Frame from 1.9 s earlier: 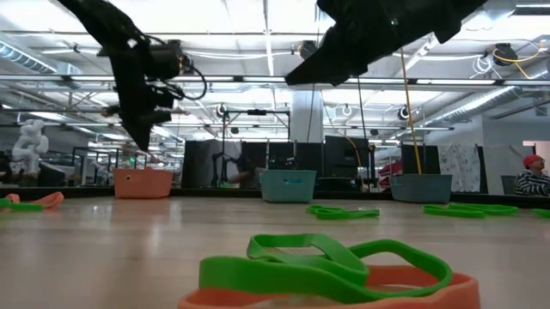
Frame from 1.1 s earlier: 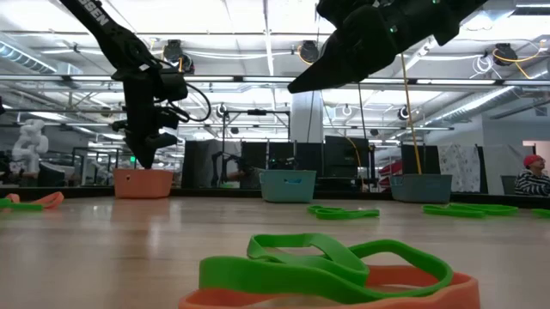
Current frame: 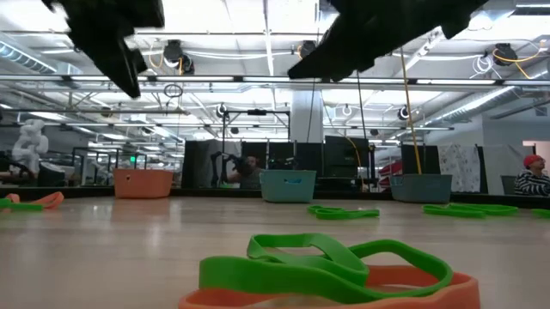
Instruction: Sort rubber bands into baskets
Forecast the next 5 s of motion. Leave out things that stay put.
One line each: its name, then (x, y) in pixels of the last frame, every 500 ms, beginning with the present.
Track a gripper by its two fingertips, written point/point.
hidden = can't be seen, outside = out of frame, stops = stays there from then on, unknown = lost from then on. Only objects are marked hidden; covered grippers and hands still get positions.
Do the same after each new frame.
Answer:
orange rubber band: hidden hidden hidden hidden hidden (20, 137) (91, 111) (167, 110) (165, 122) (151, 147) (150, 160)
green rubber band: hidden hidden hidden hidden hidden (23, 206) (27, 222) stops
robot's left gripper: (138, 101)/(131, 93) (33, 117)/outside outside outside outside outside (51, 100)/(51, 100) (172, 98)/(172, 98) (159, 116)/(159, 116) (147, 150)/(147, 150) (150, 161)/(150, 161)
robot's right gripper: (290, 75)/(290, 75) (302, 17)/(302, 17) (305, 43)/(305, 43) (303, 41)/(303, 41) (303, 41)/(303, 41) (305, 40)/(305, 40) (299, 33)/(299, 33) (269, 74)/(269, 74) (266, 102)/(266, 102) (268, 110)/(268, 110) (268, 110)/(268, 110)

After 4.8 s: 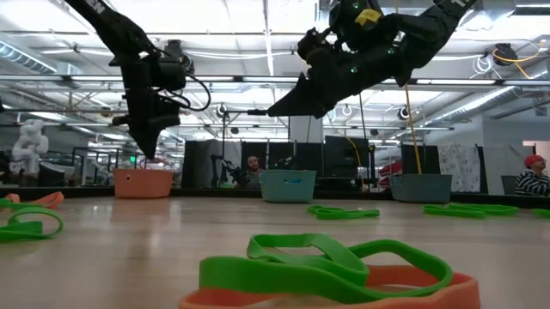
orange rubber band: (35, 201) (35, 201) (35, 201) (35, 201) (35, 201) (35, 201) (34, 202) (63, 190) (103, 171) (128, 156) (148, 149)
robot's left gripper: (150, 159)/(150, 159) (150, 162)/(152, 163) (145, 154)/(151, 155) (145, 120)/(147, 117) (75, 153)/(72, 151) (55, 184)/(51, 183) (44, 208)/(37, 210) (54, 206)/(53, 206) (123, 139)/(123, 139) (148, 118)/(148, 118) (150, 146)/(150, 146)
robot's right gripper: (269, 111)/(269, 111) (269, 110)/(269, 110) (271, 114)/(271, 114) (262, 94)/(262, 94) (260, 91)/(260, 91) (261, 93)/(261, 93) (261, 94)/(261, 94) (261, 94)/(261, 94) (259, 88)/(259, 88) (254, 78)/(254, 78) (267, 109)/(267, 109)

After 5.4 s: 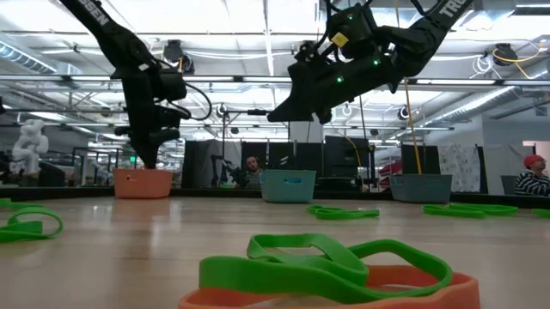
robot's left gripper: (151, 169)/(151, 169) (147, 172)/(149, 173) (143, 156)/(148, 158) (150, 118)/(153, 114) (112, 82)/(107, 70) outside outside outside outside outside outside
robot's right gripper: (269, 117)/(269, 117) (270, 119)/(270, 119) (269, 116)/(269, 116) (260, 106)/(260, 106) (250, 78)/(250, 78) (250, 46)/(250, 46) (255, 23)/(255, 23) stops

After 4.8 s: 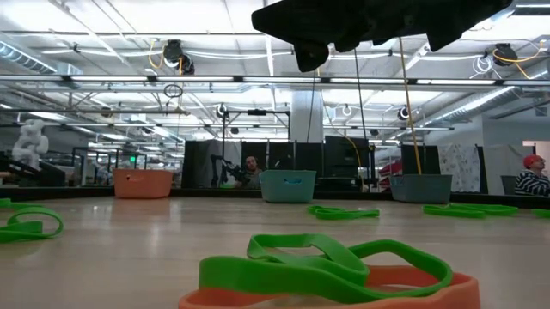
orange rubber band: hidden (14, 112) (118, 120) (151, 137) (144, 160) (149, 165) hidden hidden hidden hidden hidden
robot's left gripper: outside outside (132, 112)/(132, 112) (149, 125)/(149, 125) (147, 152)/(147, 152) (148, 158)/(150, 159) (157, 150)/(161, 152) (218, 104)/(221, 103) (240, 72)/(234, 65) (230, 50)/(204, 29) (243, 38)/(205, 5)
robot's right gripper: (256, 21)/(256, 21) (255, 22)/(255, 22) (249, 68)/(249, 68) (252, 87)/(252, 87) (259, 99)/(259, 99) (262, 104)/(262, 104) (284, 106)/(284, 106) (342, 79)/(342, 79) (380, 52)/(380, 52) outside (507, 225)/(458, 225)

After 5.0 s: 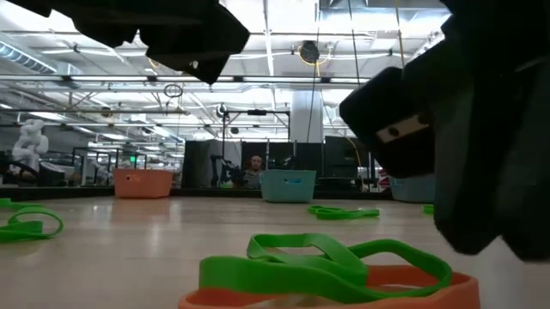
orange rubber band: (330, 293) (330, 292) (332, 288) (317, 187) (290, 56) (269, 42) (255, 48) (245, 61) (196, 84) (175, 108) hidden
green rubber band: (326, 272) (320, 266) (335, 242) (318, 192) (305, 170) (349, 239) stops
green rubber band: (308, 257) (310, 257) (314, 254) (300, 220) (294, 201) (332, 259) stops
robot's left gripper: (243, 37)/(205, 4) (262, 59)/(234, 35) (255, 68)/(226, 47) (254, 70)/(224, 48) (236, 59)/(198, 32) (245, 59)/(212, 35) (226, 63)/(223, 62) (225, 65)/(225, 65) (190, 89)/(190, 89) (177, 111)/(177, 111) (149, 147)/(149, 147)
robot's right gripper: (501, 214)/(462, 216) (529, 274)/(432, 259) (497, 296)/(448, 285) (384, 183)/(383, 183) outside (308, 6)/(308, 6) (300, 15)/(299, 16) (311, 12)/(289, 50) (303, 83)/(284, 98) (277, 132)/(268, 131) (291, 116)/(284, 116)

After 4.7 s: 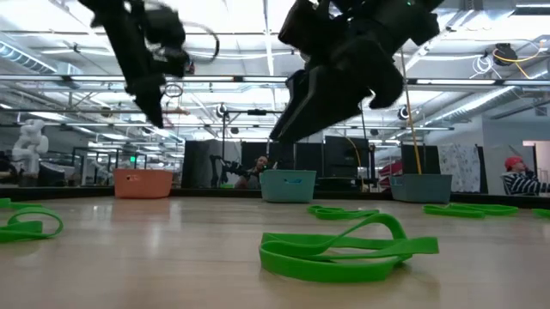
green rubber band: (543, 213) (543, 213) (543, 213) (543, 213) (543, 213) (543, 213) (544, 213) (544, 213) (545, 214) hidden (514, 191)
robot's left gripper: (162, 128)/(162, 128) (141, 161)/(141, 161) (144, 169)/(145, 169) (139, 166)/(144, 168) (167, 134)/(171, 134) (238, 101)/(240, 97) (251, 78)/(252, 73) (251, 79)/(251, 74) (251, 79)/(251, 73) (251, 79)/(250, 73) (278, 87)/(278, 81)
robot's right gripper: (282, 140)/(273, 138) (307, 110)/(302, 110) (315, 80)/(311, 83) (317, 78)/(312, 84) (334, 103)/(329, 109) (417, 151)/(411, 158) (499, 177)/(505, 177) (525, 192)/(535, 190) (541, 215)/outside (548, 225)/(548, 225) (481, 167)/(481, 167)

